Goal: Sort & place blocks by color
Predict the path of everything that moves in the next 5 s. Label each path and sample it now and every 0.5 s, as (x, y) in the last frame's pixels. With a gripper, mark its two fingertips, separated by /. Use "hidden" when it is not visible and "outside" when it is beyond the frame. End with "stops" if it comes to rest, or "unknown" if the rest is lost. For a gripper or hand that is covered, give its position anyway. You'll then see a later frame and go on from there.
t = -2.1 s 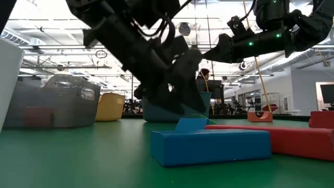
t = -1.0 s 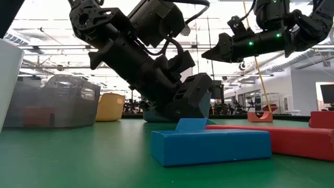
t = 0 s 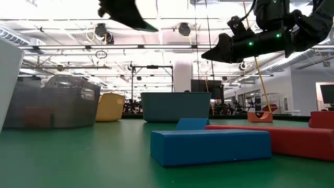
green triangular block: (145, 26) (120, 17) (116, 17) (152, 30) (173, 62) (172, 81) hidden hidden hidden hidden hidden
robot's left gripper: (141, 29)/(145, 27) (111, 18)/(116, 17) (111, 17)/(116, 14) (151, 38)/(155, 36) (170, 66)/(176, 66) (169, 81)/(176, 80) (173, 73)/(182, 69) outside outside outside outside
robot's right gripper: (202, 56)/(206, 57) (202, 55)/(206, 57) (202, 45)/(207, 51) (202, 45)/(207, 51) (202, 45)/(207, 51) (202, 45)/(207, 51) (202, 45)/(207, 51) (202, 46)/(207, 52) (202, 47)/(207, 53) (199, 43)/(202, 52) (202, 42)/(202, 52)

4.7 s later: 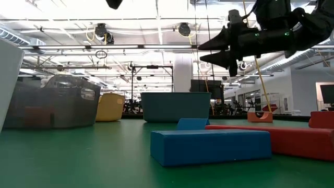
robot's right gripper: (199, 49)/(200, 58) (206, 35)/(204, 47) (202, 28)/(199, 38) (258, 78)/(251, 89) (284, 88)/(268, 97) outside/(306, 111) outside/(301, 114) outside/(316, 119) outside/(307, 119) outside/(315, 134) (330, 123)/(317, 125)

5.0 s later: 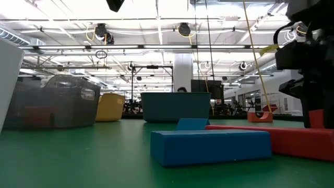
red rectangular block: (323, 120) (276, 58) (236, 6) hidden hidden hidden hidden hidden hidden hidden hidden
robot's right gripper: (330, 123)/(317, 125) (259, 43)/(250, 51) outside outside outside outside outside outside outside outside outside/(220, 2)

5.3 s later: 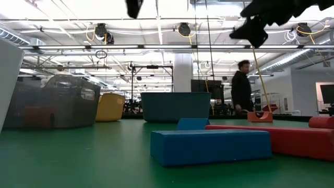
red cylinder block: (322, 123) (322, 123) (322, 123) (322, 123) (322, 123) (322, 123) (322, 123) (308, 109) (273, 74) (240, 40) (215, 7)
robot's left gripper: outside outside outside outside outside outside outside outside outside (151, 2)/outside outside
robot's right gripper: (239, 17)/(231, 37) (237, 45)/(232, 62) (282, 92)/(279, 99) (304, 103)/(298, 105) (333, 109)/(314, 107) (333, 113)/(309, 112) outside/(313, 118) outside/(318, 128) (314, 116)/(306, 117) (236, 26)/(230, 35) outside

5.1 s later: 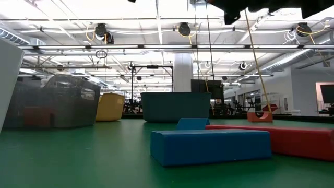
robot's right gripper: outside outside outside/(199, 1) outside/(199, 1) outside outside outside outside outside outside (203, 8)/(197, 19)

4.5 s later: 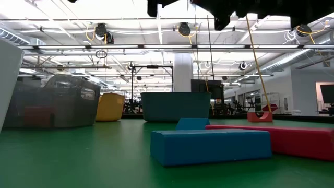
robot's right gripper: outside (203, 8)/(197, 19) (225, 41)/(225, 49) (232, 59)/(234, 64) (238, 78)/(243, 80) (238, 82)/(244, 81) (240, 88)/(245, 87) (251, 108)/(252, 103) (250, 109)/(250, 105) (247, 113)/(249, 110) (250, 121)/(255, 120)

